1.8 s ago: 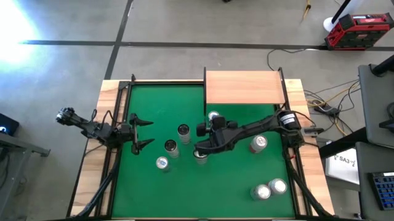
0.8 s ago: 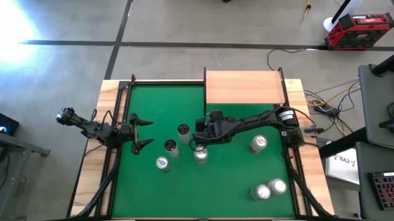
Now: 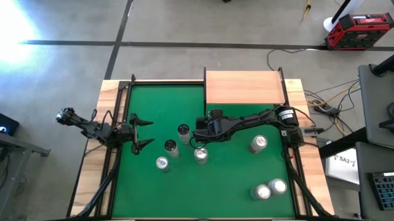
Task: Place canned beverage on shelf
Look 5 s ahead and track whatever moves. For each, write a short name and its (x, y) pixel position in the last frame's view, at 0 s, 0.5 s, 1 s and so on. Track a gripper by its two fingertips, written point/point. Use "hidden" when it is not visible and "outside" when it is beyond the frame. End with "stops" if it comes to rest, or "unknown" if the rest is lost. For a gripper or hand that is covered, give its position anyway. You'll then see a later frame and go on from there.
slim blue can: (214, 120) (217, 114) (221, 108) (223, 100) (219, 83) (216, 71) stops
robot's right gripper: (208, 116)/(217, 116) (213, 118)/(222, 117) (213, 111)/(224, 110) (220, 95)/(230, 95) (216, 78)/(226, 79) (215, 67)/(224, 67) (211, 64)/(220, 64) (210, 65)/(220, 63) (210, 65)/(219, 63) (210, 65)/(220, 64) (209, 70)/(223, 68)

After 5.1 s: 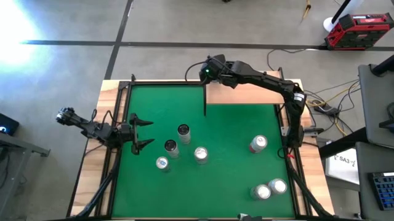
silver can with red logo: (201, 155) (201, 155) (201, 155) (201, 155) (201, 155) (201, 155) (201, 155) (201, 155) (206, 150) (216, 141) (225, 118)
robot's right gripper: (210, 72)/(224, 69) (212, 91)/(226, 86) (209, 127)/(222, 120) (207, 151)/(219, 142) (199, 160)/(211, 151) (197, 161)/(208, 152) (193, 157)/(206, 148) (192, 151)/(203, 145) (193, 149)/(203, 143) (208, 135)/(220, 131) (221, 105)/(234, 104)

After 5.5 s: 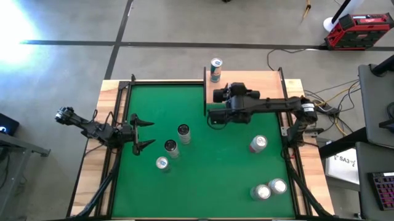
silver can with red logo: (234, 91) (233, 83) (233, 75) stops
robot's right gripper: (228, 84)/(241, 85) (227, 75)/(240, 77) (228, 67)/(239, 69) (228, 65)/(240, 67) (229, 64)/(240, 66) (229, 65)/(241, 68) (227, 67)/(239, 69) (224, 68)/(239, 70) (226, 75)/(241, 77) (224, 83)/(240, 84) (225, 85)/(240, 86)

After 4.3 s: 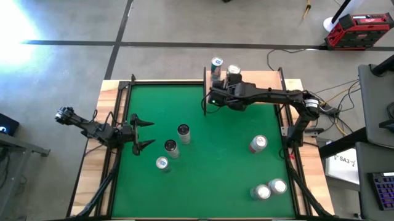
robot's right gripper: (224, 80)/(240, 81) (225, 84)/(240, 86) (226, 85)/(238, 86) (229, 85)/(238, 86) (228, 81)/(238, 83) (228, 78)/(238, 80) (229, 76)/(238, 77) (228, 75)/(237, 76) (227, 74)/(237, 76) (226, 81)/(236, 82) (218, 102)/(229, 101)

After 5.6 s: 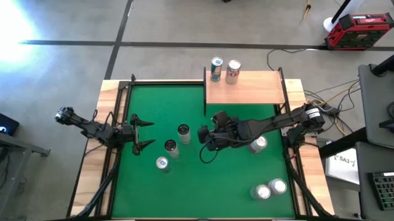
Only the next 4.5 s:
white can with black top: (184, 134) (184, 134) (184, 134) (183, 133) (183, 133) (183, 133) (184, 132) (185, 131) (188, 131) (193, 131)
robot's right gripper: (202, 124)/(216, 119) (185, 133)/(197, 125) (178, 136)/(190, 126) (176, 134)/(188, 125) (178, 131)/(191, 122) (179, 131)/(191, 123) (178, 130)/(190, 121) (178, 128)/(189, 121) (179, 130)/(187, 125) (187, 126)/(196, 121)

